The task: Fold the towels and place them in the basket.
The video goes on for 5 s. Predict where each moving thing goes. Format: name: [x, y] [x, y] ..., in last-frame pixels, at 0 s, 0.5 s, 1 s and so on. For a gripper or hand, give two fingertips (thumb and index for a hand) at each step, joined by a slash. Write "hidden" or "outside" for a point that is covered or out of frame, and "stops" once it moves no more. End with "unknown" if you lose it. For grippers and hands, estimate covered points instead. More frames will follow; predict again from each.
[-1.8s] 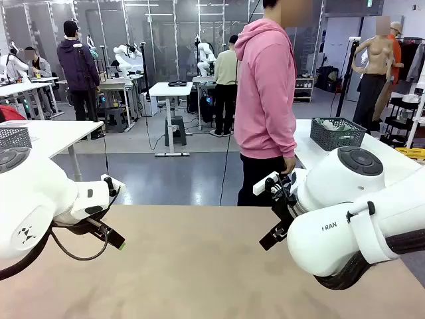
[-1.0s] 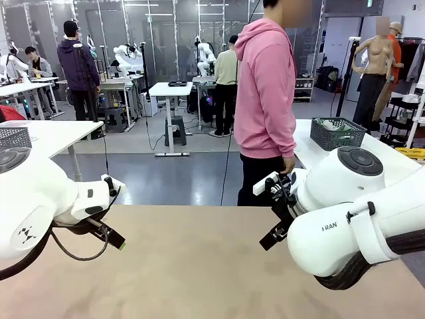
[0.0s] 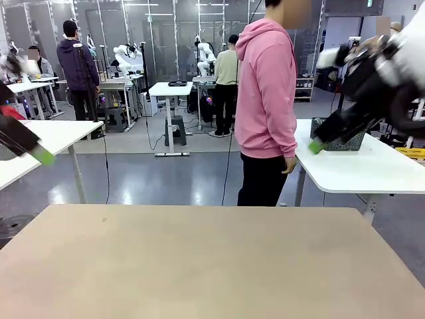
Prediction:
dark gray plastic basket: [337, 134] [337, 134] [337, 134] [337, 134] [313, 129] [320, 111] [330, 93] [335, 82] [331, 101] [332, 135] [355, 152]
light blue towel: [337, 136] [337, 136] [337, 136] [337, 136] [313, 131] [319, 112] [327, 95] [316, 107] [309, 119] [308, 123] hidden
green towel: [334, 128] [334, 128] [334, 128] [334, 128] [312, 126] [313, 112] [323, 100] [321, 118] [319, 129] hidden hidden
light blue towel: [337, 132] [337, 132] [337, 132] [337, 132] [313, 129] [316, 112] [325, 97] [314, 113] [307, 124] [307, 125] hidden
off-white towel: hidden [331, 126] [331, 126] hidden hidden [309, 112] [320, 104] [322, 121] hidden hidden hidden
hand on the left: [292, 171]/[286, 173] [291, 171]/[284, 175] [303, 152]/[295, 156] [339, 132]/[339, 140] [323, 125]/[321, 133] [328, 105]/[327, 114] [338, 87]/[340, 93] [342, 79]/[346, 84] [342, 96]/[345, 102] [349, 127]/[351, 134] [350, 151]/[350, 158]
hand on the right: outside outside outside outside outside outside outside [313, 74]/[316, 72] outside outside [343, 137]/[349, 138]
robot's left gripper: [51, 164]/[29, 155] outside outside stops
robot's right gripper: [340, 143]/[312, 151] outside/[395, 122] outside stops

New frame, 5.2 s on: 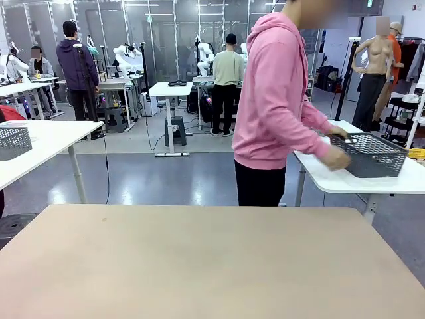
dark gray plastic basket: [369, 155] [392, 159] stops
light blue towel: hidden [308, 123] [308, 122] [308, 122] [310, 116] [309, 108] [248, 148] [205, 159] [202, 172] [187, 205] [181, 272]
hand on the left: [348, 158]/[345, 165] [243, 174]/[236, 178] [253, 175]/[246, 179] [262, 175]/[256, 180] [271, 172]/[265, 177] [269, 150]/[267, 157] [244, 124]/[243, 134] [185, 149]/[184, 156] [161, 146]/[160, 155] [144, 163]/[139, 173] [143, 222]/[134, 228]
hand on the right: [343, 137]/[349, 138] [365, 139]/[375, 140] [344, 129]/[352, 129] [324, 119]/[329, 119] [310, 104]/[314, 102] [309, 78]/[312, 77] [252, 104]/[249, 102] [211, 127]/[208, 124] [222, 142]/[218, 145] [236, 171]/[234, 180] [234, 230]/[237, 235]

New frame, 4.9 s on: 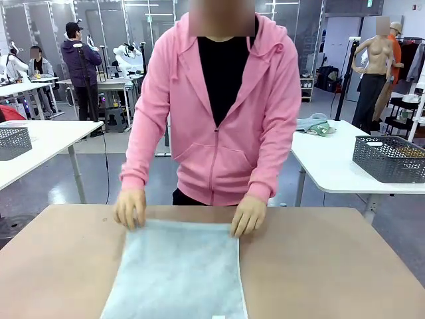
light blue towel: [179, 272] [186, 269] [190, 265] stops
hand on the left: [142, 222]/[133, 229] [148, 222]/[141, 227] [151, 216]/[144, 222] [190, 184]/[187, 191] [229, 181]/[226, 189] [238, 184]/[232, 189] [274, 178]/[268, 182] [291, 181]/[285, 185] [289, 175]/[283, 179] [274, 163]/[268, 166] [276, 147]/[272, 151]
hand on the right: [233, 231]/[236, 236] [236, 226]/[241, 231] [243, 213]/[247, 217] [262, 178]/[272, 182] [240, 167]/[242, 173] [258, 154]/[260, 159] [272, 136]/[278, 138] outside outside outside outside
robot's left gripper: outside outside outside outside outside outside/[0, 134] [38, 244]/[59, 201] [45, 257]/[66, 214] [57, 263]/[76, 222] [96, 282]/[108, 247] [114, 304]/[125, 271]
robot's right gripper: outside outside outside outside outside [355, 151]/[340, 181] [310, 205]/[308, 240] [305, 209]/[306, 246] [294, 220]/[297, 258] [267, 248]/[273, 284] [253, 267]/[261, 302]

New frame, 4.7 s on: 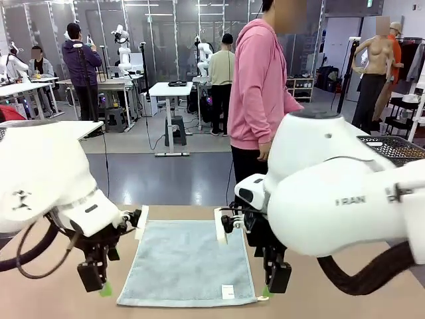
light blue towel: [190, 265] [190, 265] [190, 265] [190, 265] [190, 265] [190, 265] [190, 265] [190, 267] [188, 269] stops
green towel: hidden hidden hidden [299, 125] [297, 134] [300, 138] [330, 116] [335, 128] [325, 145] [325, 145] hidden
hand on the left: [268, 158]/[262, 161] [282, 140]/[279, 145] [297, 122]/[296, 128] [311, 104]/[313, 112] [317, 123]/[316, 131] [325, 126]/[323, 133] [346, 93]/[348, 95] [337, 111]/[337, 115] outside outside outside
hand on the right: outside outside outside [299, 92]/[303, 88] [295, 104]/[300, 103] outside [327, 76]/[330, 72] outside outside outside outside
robot's left gripper: [107, 293]/[117, 259] [117, 306]/[128, 274] [121, 307]/[131, 276] [123, 310]/[132, 280] [126, 316]/[135, 286] [127, 318]/[134, 294] [129, 312]/[133, 297] [131, 306]/[132, 303] [132, 301]/[132, 299] [128, 292]/[129, 290] [127, 271]/[128, 269]
robot's right gripper: [260, 257]/[267, 293] [253, 271]/[261, 305] [250, 275]/[260, 308] [247, 279]/[256, 310] [244, 283]/[252, 313] [245, 292]/[251, 316] [245, 293]/[248, 308] [245, 299]/[246, 301] [245, 296]/[245, 297] [242, 279]/[242, 280] [241, 263]/[241, 265]

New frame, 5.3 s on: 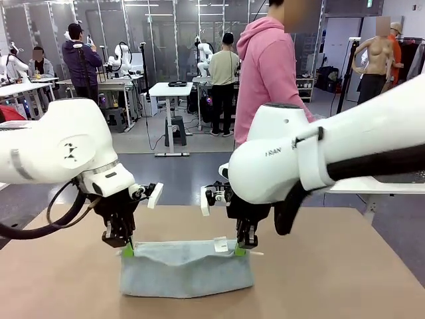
light blue towel: [187, 269] [187, 265] [189, 261] stops
hand on the left: outside outside [323, 152]/[319, 156] [322, 156]/[317, 159] [317, 157]/[312, 161] [315, 156]/[311, 161] [312, 159]/[308, 165] [311, 158]/[307, 164] outside outside outside
robot's left gripper: [131, 255]/[132, 254] [135, 241]/[135, 240] [139, 238]/[139, 237] [142, 238]/[142, 237] [143, 239]/[145, 230] [139, 235]/[142, 222] [138, 238]/[141, 222] [136, 232]/[136, 218] [108, 213]/[98, 197] [75, 209]/[62, 188] [80, 213]/[67, 194]
robot's right gripper: [239, 253]/[239, 254] [237, 242]/[237, 243] [237, 236]/[237, 237] [236, 235]/[236, 236] [236, 222]/[235, 233] [236, 214]/[235, 232] [236, 213]/[235, 232] [241, 216]/[234, 233] [252, 227]/[230, 238] [257, 236]/[231, 243] [258, 242]/[231, 247]

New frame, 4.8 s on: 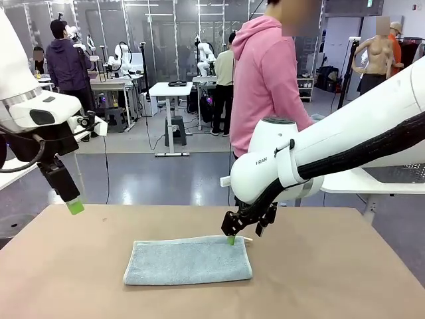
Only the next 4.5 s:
light blue towel: [189, 261] [189, 261] [189, 261] [189, 261] [189, 261] [189, 261] [190, 261] [225, 261] [237, 262] [225, 261]
robot's left gripper: [78, 212]/[66, 193] [74, 207]/[61, 188] outside outside stops
robot's right gripper: [257, 236]/[231, 242] [259, 250]/[230, 251] [260, 255]/[231, 254] [258, 256]/[230, 254] [249, 258]/[234, 257] [239, 256]/[236, 256] [238, 256]/[238, 256] [275, 247]/[275, 247] [270, 231]/[270, 231] [230, 234]/[230, 234]

